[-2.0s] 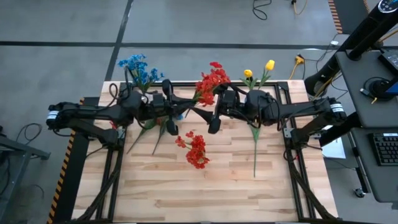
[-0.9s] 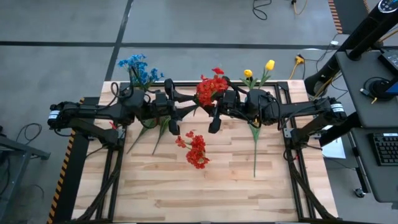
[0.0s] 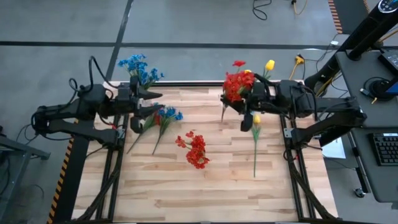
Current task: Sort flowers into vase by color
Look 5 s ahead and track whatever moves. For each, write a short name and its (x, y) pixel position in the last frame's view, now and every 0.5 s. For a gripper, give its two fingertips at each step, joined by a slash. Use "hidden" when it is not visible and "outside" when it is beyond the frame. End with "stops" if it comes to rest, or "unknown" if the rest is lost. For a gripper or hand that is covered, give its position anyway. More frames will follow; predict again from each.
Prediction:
red flower bunch: (236, 88) (231, 108) (230, 116) (227, 123) (224, 124) stops
robot's left gripper: (163, 96)/(164, 105) (166, 107)/(166, 115) (170, 124)/(170, 132) (171, 139)/(170, 147) (171, 142)/(172, 150) (180, 152)/(181, 160) (184, 150)/(187, 161) (189, 151)/(193, 162) (192, 150)/(196, 161) (192, 150)/(197, 161) (194, 149)/(200, 161)
robot's right gripper: (220, 99)/(220, 97) (217, 118)/(217, 116) (216, 125)/(216, 123) (211, 131)/(211, 129) (208, 130)/(208, 128) stops

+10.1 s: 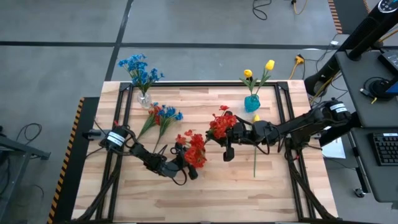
red flower bunch: (220, 127) (215, 130) (213, 133) (211, 135) (209, 136) stops
robot's right gripper: (206, 134)/(206, 132) (203, 138)/(203, 136) (199, 142)/(199, 141) (199, 142)/(199, 141) (199, 142)/(199, 142) (199, 143)/(199, 143) (199, 144)/(199, 143) (201, 148)/(202, 140) (206, 147)/(207, 138) (206, 147)/(207, 138) (211, 146)/(212, 137)

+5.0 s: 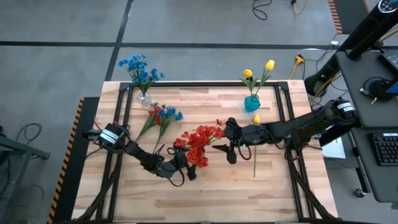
yellow tulip: (256, 138) (256, 138) (256, 138) (256, 138) (255, 138) (255, 139) (249, 140) (242, 108) (254, 81) (263, 67) (265, 69)
robot's left gripper: (198, 147)/(204, 158) (193, 147)/(198, 159) (183, 146)/(188, 158) (165, 139)/(170, 151) (162, 135)/(168, 146) stops
robot's right gripper: (212, 146)/(213, 137) (229, 144)/(232, 137) (254, 137)/(261, 134) (253, 134)/(261, 131) (251, 135)/(257, 133) (252, 135)/(252, 135) (244, 135)/(245, 135) (237, 104)/(237, 104) (253, 78)/(254, 78) (263, 62)/(264, 62) (265, 66)/(265, 66)

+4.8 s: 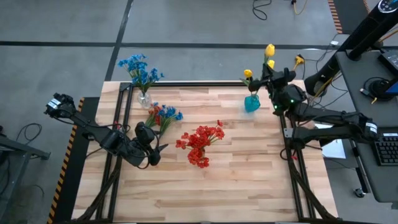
yellow tulip: (265, 67) (266, 72) (265, 73) (262, 77) (259, 80) stops
robot's left gripper: (162, 133)/(168, 144) (162, 133)/(168, 144) (162, 133)/(168, 144) (162, 133)/(168, 144) (162, 139)/(168, 149) (156, 142)/(164, 150) (153, 142)/(162, 149) (154, 138)/(162, 144) (157, 139)/(161, 142) (159, 140)/(159, 140) (157, 138)/(157, 138)
robot's right gripper: (263, 64)/(264, 64) (265, 68)/(265, 68) (262, 70)/(265, 69) (258, 76)/(267, 74) (254, 82)/(264, 79) (255, 86)/(265, 82) (248, 93)/(258, 88) (241, 94)/(251, 89) (239, 98)/(248, 92) stops

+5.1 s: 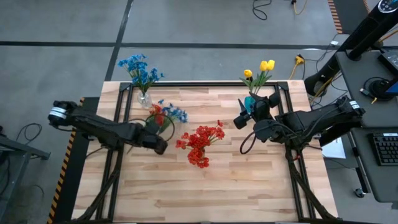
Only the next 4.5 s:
blue flower bunch: (168, 121) (171, 115) (167, 98) (162, 93) (148, 91) (138, 89) (137, 84) (139, 84) (146, 88) (147, 88)
robot's left gripper: (157, 137)/(157, 137) (158, 133)/(158, 133) (158, 119)/(159, 119) (148, 98)/(149, 99) (154, 103)/(154, 104) (148, 97)/(148, 98) (150, 99)/(150, 99) (154, 98)/(154, 98) (158, 102)/(158, 102) (157, 101)/(157, 101)
robot's right gripper: (239, 99)/(248, 93) (238, 100)/(247, 94) (238, 100)/(247, 94) (238, 100)/(247, 94) (237, 94)/(246, 87) (193, 107)/(197, 94) (168, 109)/(171, 91) (155, 100)/(159, 84) (153, 104)/(155, 90) (153, 101)/(155, 91)

